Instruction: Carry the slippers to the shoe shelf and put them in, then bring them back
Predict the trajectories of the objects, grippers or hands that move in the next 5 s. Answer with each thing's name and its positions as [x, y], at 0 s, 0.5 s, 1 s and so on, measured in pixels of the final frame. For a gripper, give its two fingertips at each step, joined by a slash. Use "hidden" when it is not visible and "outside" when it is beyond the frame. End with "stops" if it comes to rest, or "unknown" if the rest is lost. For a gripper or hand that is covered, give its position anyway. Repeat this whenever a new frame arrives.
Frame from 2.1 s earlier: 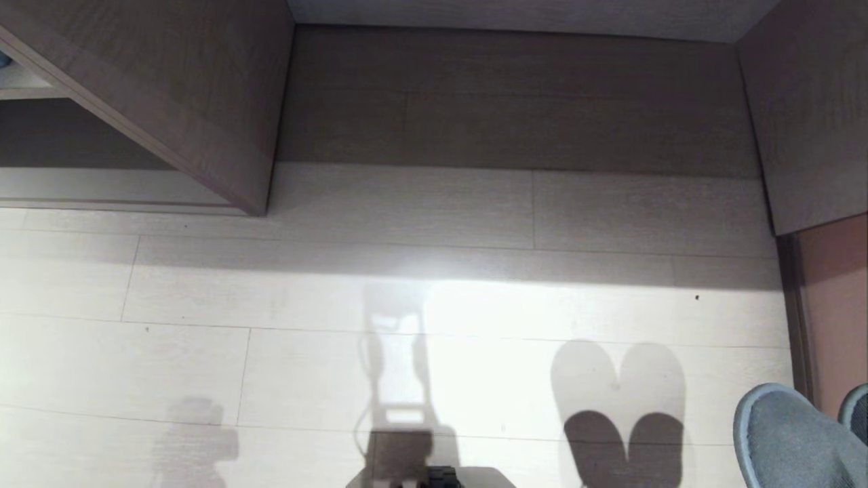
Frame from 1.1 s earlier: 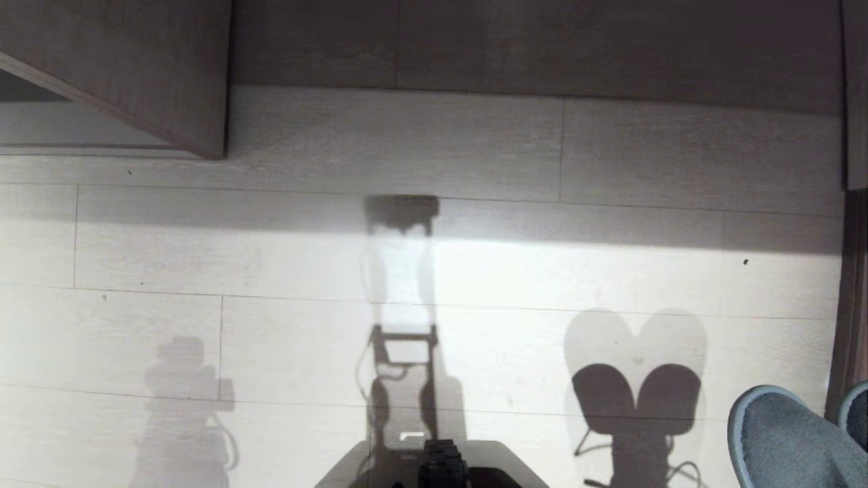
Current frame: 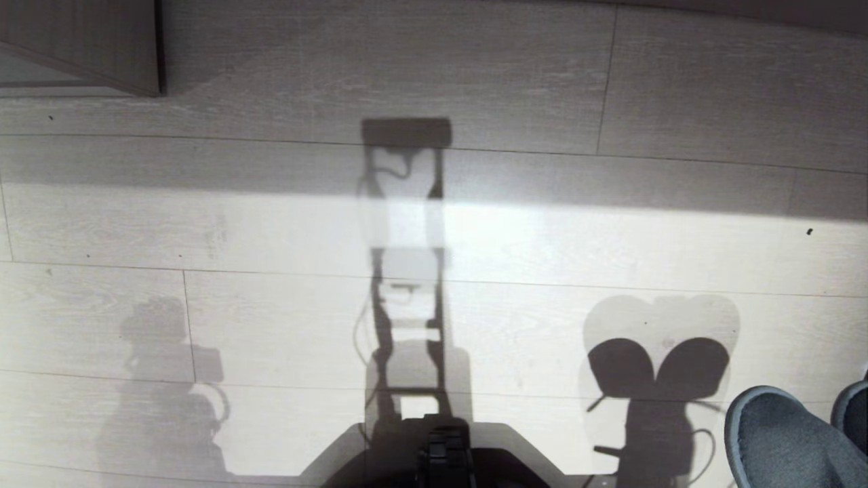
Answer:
gray slipper: [804, 458] [818, 436] [816, 375] [773, 229] [719, 179] [667, 134] [651, 147] [634, 152] [624, 169] [625, 189] [621, 222]
gray slipper: [860, 430] [862, 384] [859, 308] [834, 179] [789, 156] [743, 137] [722, 150] [723, 156] [726, 166] stops
robot's right gripper: outside outside outside [797, 165]/[800, 165] [752, 84]/[755, 84] [696, 122]/[698, 123] [677, 142]/[680, 142] [654, 154]/[688, 157] [646, 165]/[698, 169] [656, 165]/[722, 169] [650, 202]/[720, 201]

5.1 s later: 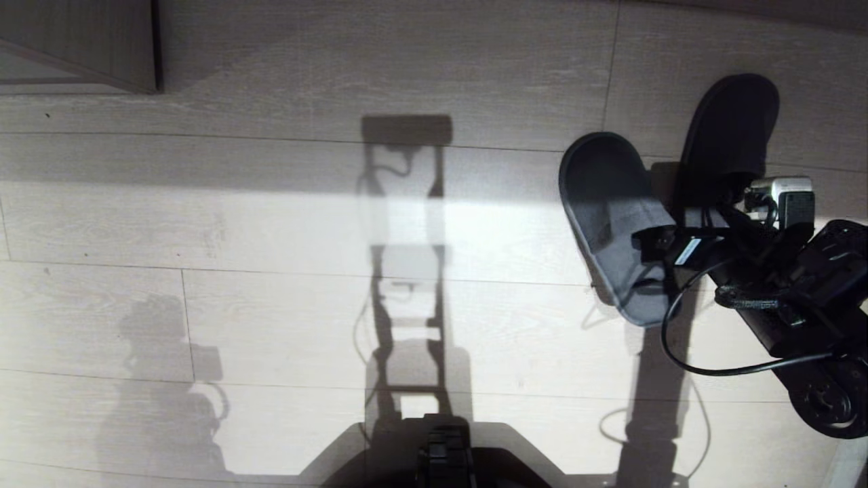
gray slipper: [620, 226] [610, 254] [603, 258] [597, 256] [597, 256] [597, 256] [596, 255] [596, 241] [599, 202] [614, 180] [643, 178]
robot's right gripper: [648, 209]/[718, 207] [637, 247]/[706, 239] [613, 271]/[670, 258] [610, 275]/[665, 260] [627, 302]/[687, 277] [612, 266]/[640, 253] [598, 250]/[600, 250] [584, 227]/[585, 226] [598, 194]/[599, 193] [616, 184]/[618, 183] [643, 187]/[645, 186]

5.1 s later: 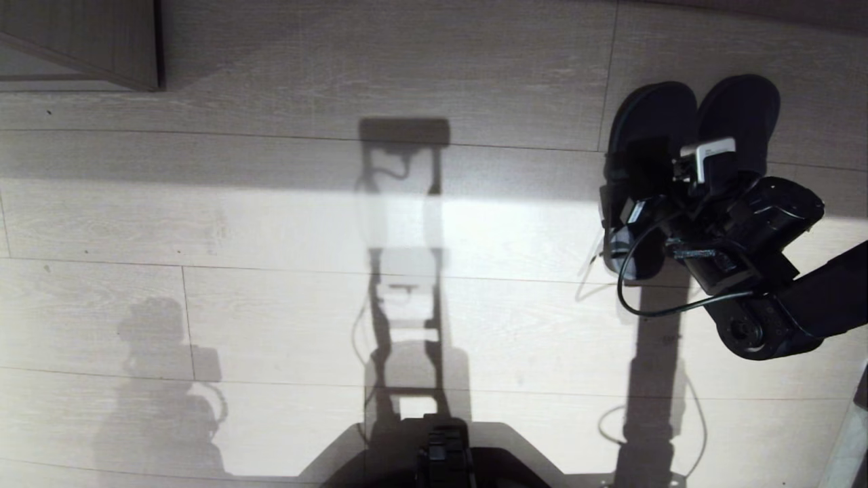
gray slipper: [647, 178] [651, 172] [655, 167] [659, 163] [659, 163] [659, 163] [659, 163] [659, 163] [658, 163] [641, 179] [613, 205]
gray slipper: [726, 169] [728, 169] [731, 168] [734, 167] [734, 167] [734, 167] [734, 167] [734, 167] [732, 167] [711, 182] [677, 205]
robot's right gripper: [642, 187]/[644, 186] [644, 177]/[646, 176] [660, 151]/[662, 151] [681, 131]/[683, 131] [730, 182]/[732, 182] outside outside outside stops

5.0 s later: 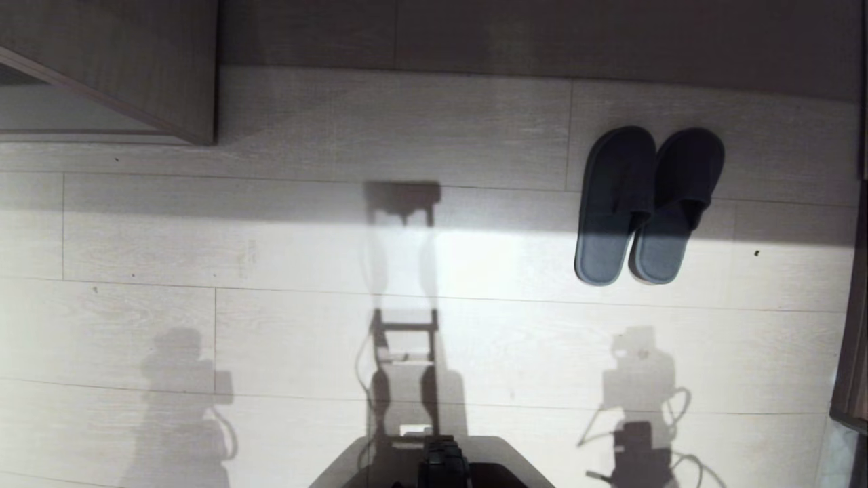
gray slipper: [613, 205] [594, 227] [578, 249] [566, 270] [557, 290] [549, 309] [543, 328] [538, 348] [535, 369] [532, 389] [530, 411]
gray slipper: [677, 205] [651, 227] [630, 249] [614, 270] [601, 289] [592, 308] [584, 328] [578, 347] [573, 367] [570, 388] [567, 409]

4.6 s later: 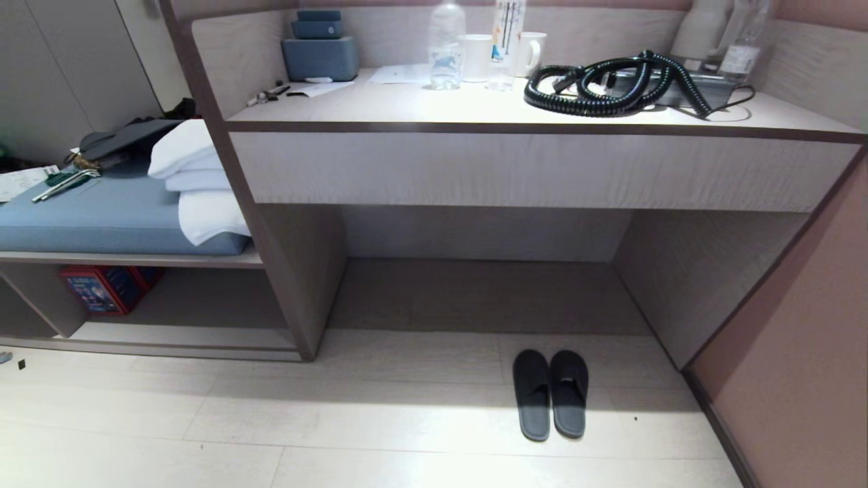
gray slipper: [532, 393] [530, 414] [530, 422] [542, 419] [571, 417] [599, 416] [629, 415] [657, 412] [686, 410] [714, 408] [740, 404]
gray slipper: [570, 392] [567, 412] [567, 419] [577, 416] [605, 415] [634, 413] [663, 412] [690, 410] [718, 407] [744, 404] [768, 400]

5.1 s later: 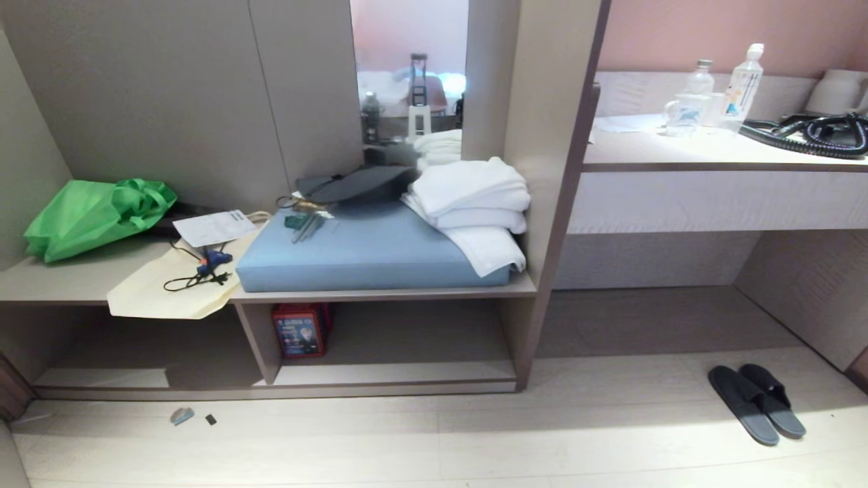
gray slipper: [743, 404] [767, 400] [770, 395] [753, 374] [734, 354] [716, 336] [701, 319] [687, 304] [675, 292] [665, 282] [655, 272]
gray slipper: [772, 400] [796, 396] [799, 391] [779, 371] [759, 351] [741, 333] [725, 317] [710, 303] [697, 290] [685, 281] [674, 271]

